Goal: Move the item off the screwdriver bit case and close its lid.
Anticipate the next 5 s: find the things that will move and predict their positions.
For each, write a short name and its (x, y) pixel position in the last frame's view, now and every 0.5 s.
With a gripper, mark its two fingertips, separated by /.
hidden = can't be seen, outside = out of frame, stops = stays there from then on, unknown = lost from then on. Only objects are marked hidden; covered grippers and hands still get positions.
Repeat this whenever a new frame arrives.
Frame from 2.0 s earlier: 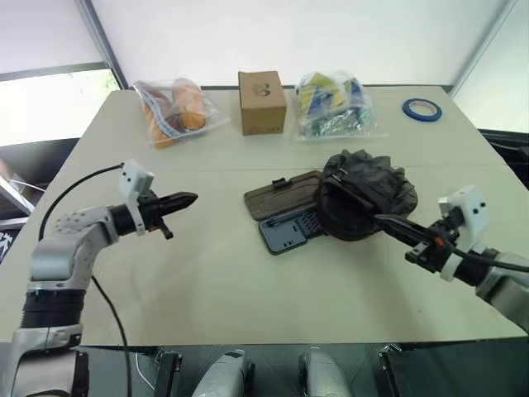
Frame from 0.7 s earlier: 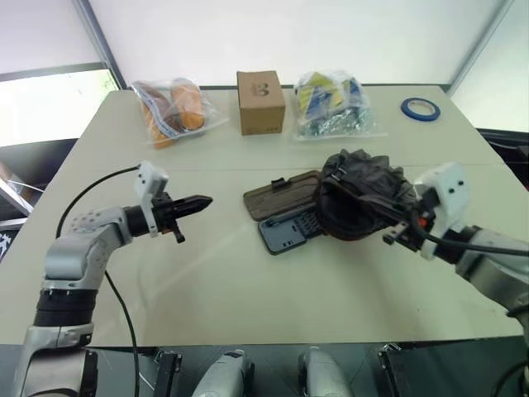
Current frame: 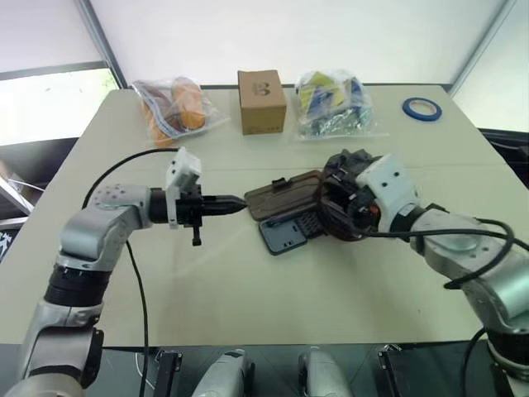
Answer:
black padded boxing mitt: (365, 195) (377, 189) (396, 183) (422, 178) (443, 187) (464, 197) (478, 202) (482, 202) (486, 201) (482, 200) (481, 200)
screwdriver bit case with translucent lid: (299, 211) (303, 211) (308, 212) (310, 213) (307, 212) stops
left gripper: (247, 203)/(246, 205) (249, 206)/(249, 209) (252, 208)/(251, 210) (254, 208)/(253, 210) (255, 208)/(254, 210) (256, 208)/(255, 210) (257, 206)/(256, 208) (258, 198)/(258, 200) (260, 189)/(260, 192) (255, 182)/(268, 199) (266, 189)/(274, 199)
right gripper: (327, 184)/(347, 170) (347, 177)/(359, 168) (372, 170)/(378, 165) (403, 165)/(407, 161) (423, 174)/(428, 171) (443, 184)/(448, 180) (441, 189)/(456, 180) (385, 182)/(409, 165) (329, 175)/(363, 151) (332, 179)/(368, 159) (336, 181)/(373, 164)

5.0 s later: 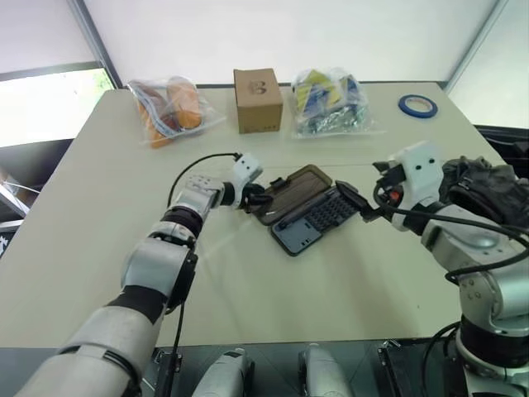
black padded boxing mitt: (481, 200) (477, 198) (481, 202) (485, 206) (489, 208) (485, 206) (479, 202) (478, 202) (478, 202) (475, 203) (474, 203)
screwdriver bit case with translucent lid: (303, 210) (298, 222) (258, 262) (270, 251) (276, 246) (273, 247) (269, 247) (268, 247) (268, 247) (263, 249) (263, 247)
left gripper: (266, 189)/(274, 199) (262, 196)/(262, 199) (241, 219)/(240, 222) (247, 213)/(246, 217) (253, 197)/(254, 218) (246, 210)/(246, 229) (237, 234)/(236, 241) (233, 253)/(232, 257) stops
right gripper: (336, 181)/(373, 164) (343, 194)/(379, 177) (339, 246)/(363, 219) (338, 246)/(362, 219) (335, 244)/(359, 218) (323, 232)/(346, 205) (310, 215)/(330, 189) (301, 207)/(317, 183) (290, 211)/(301, 189) (288, 214)/(292, 205) (288, 210)/(289, 206)

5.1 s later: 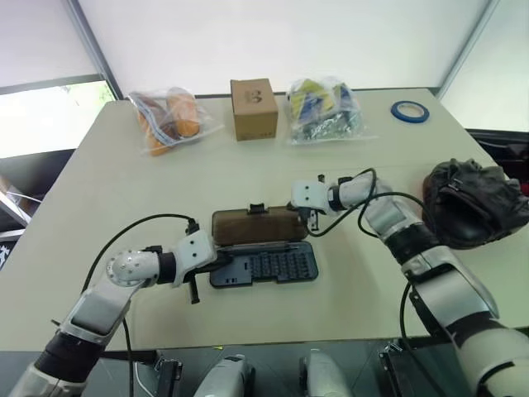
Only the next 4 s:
screwdriver bit case with translucent lid: (263, 246) (261, 234) (258, 224) (258, 227) (259, 243) (264, 253) (267, 252) (265, 251) (260, 255)
left gripper: (234, 257)/(233, 261) (238, 254)/(237, 257) (208, 185)/(207, 188) (221, 196)/(220, 199) (236, 221)/(235, 224) (246, 200)/(245, 203) (257, 199)/(256, 202) (263, 228)/(262, 230) (258, 232)/(256, 235)
right gripper: (288, 208)/(288, 205) (293, 198)/(293, 194) (295, 190)/(296, 187) (290, 201)/(294, 181) (310, 189)/(325, 155) (310, 219)/(319, 181) (286, 258)/(287, 233) (267, 273)/(269, 268) (264, 275)/(265, 270)

